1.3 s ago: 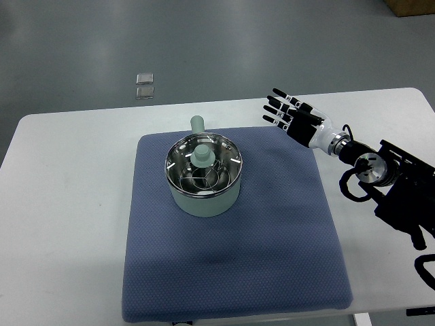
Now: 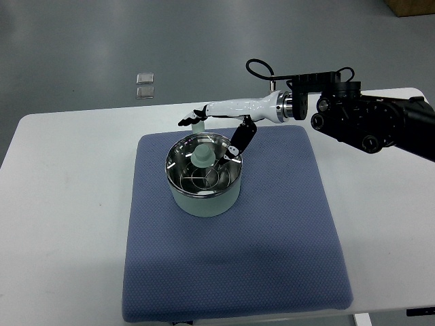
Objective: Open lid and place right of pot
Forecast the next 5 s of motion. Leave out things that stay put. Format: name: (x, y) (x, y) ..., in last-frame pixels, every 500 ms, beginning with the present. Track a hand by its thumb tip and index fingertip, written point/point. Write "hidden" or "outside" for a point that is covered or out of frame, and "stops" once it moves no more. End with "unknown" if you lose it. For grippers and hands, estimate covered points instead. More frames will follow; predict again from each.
glass lid with green knob: (203, 164) (203, 164) (203, 164) (203, 164) (203, 164) (203, 164) (202, 160) (205, 160) (204, 156) (205, 148) (252, 129)
white and black robot hand: (222, 162)/(179, 124) (225, 163)/(173, 140) (219, 162)/(174, 148) (211, 158)/(179, 152) (209, 158)/(185, 154) (207, 158)/(191, 158) (207, 154)/(190, 153) (211, 153)/(194, 152) (210, 148)/(194, 147) (213, 139)/(196, 138) (259, 121)/(243, 119)

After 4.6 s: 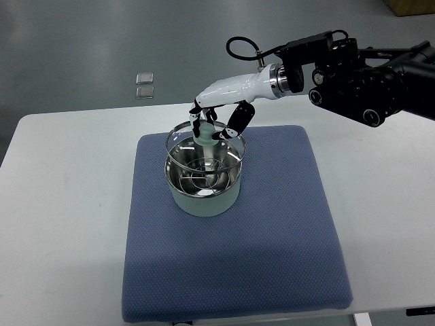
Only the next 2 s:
glass lid with green knob: (206, 145) (264, 125) (277, 148) (285, 162) (285, 162)
white and black robot hand: (213, 137)/(196, 136) (272, 117)/(256, 114) (274, 123)/(252, 102) (276, 115)/(266, 86) (278, 98)/(292, 72)

